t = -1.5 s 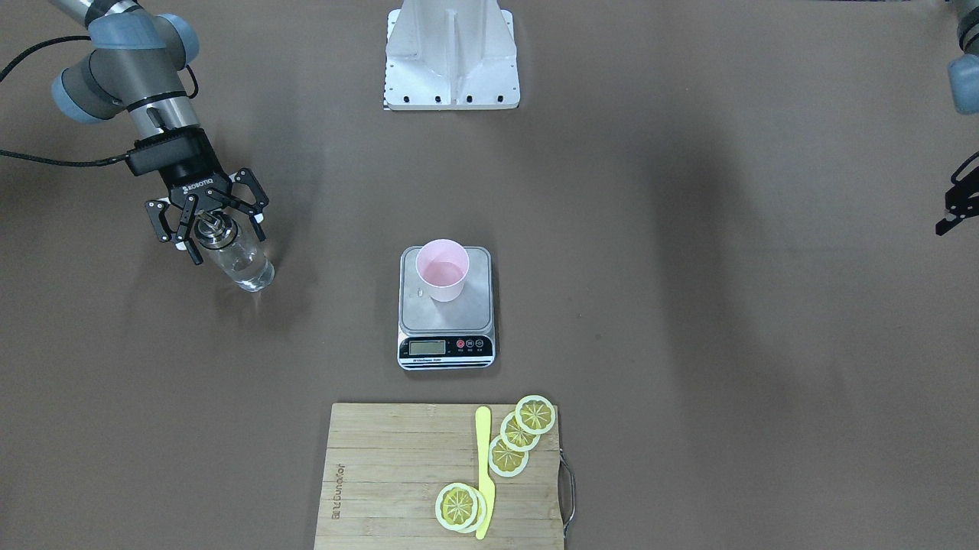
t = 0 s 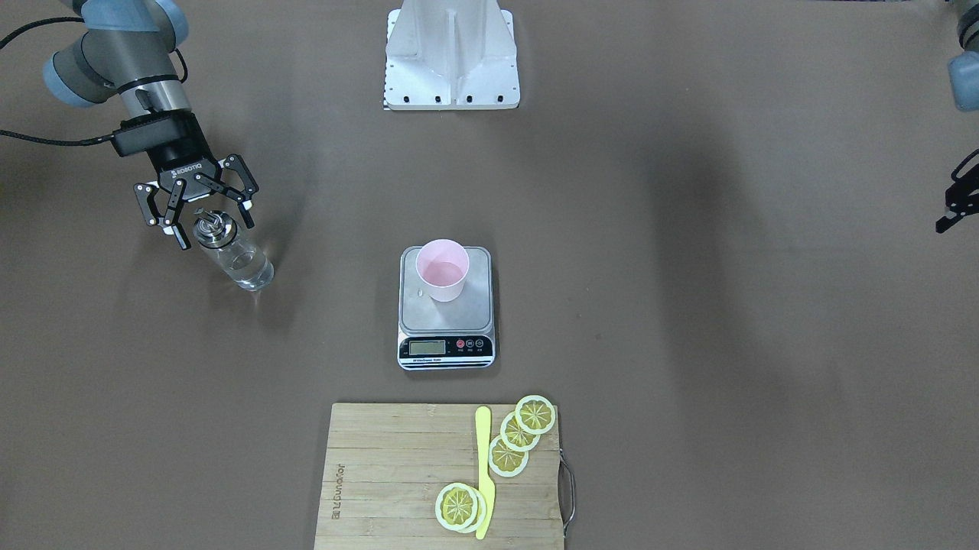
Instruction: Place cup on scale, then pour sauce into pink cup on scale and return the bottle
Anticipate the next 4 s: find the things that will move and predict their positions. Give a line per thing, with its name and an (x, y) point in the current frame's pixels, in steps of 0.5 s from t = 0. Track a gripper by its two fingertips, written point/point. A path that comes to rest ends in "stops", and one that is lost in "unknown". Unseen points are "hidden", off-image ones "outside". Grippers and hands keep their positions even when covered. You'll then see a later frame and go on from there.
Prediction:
robot's left gripper: outside/(941, 231) outside/(941, 230) outside/(941, 230) outside/(940, 231) outside/(950, 216) outside outside outside outside
robot's right gripper: (252, 230)/(192, 250) (248, 221)/(190, 240) (218, 206)/(159, 223) (133, 218)/(68, 236) outside outside outside outside outside

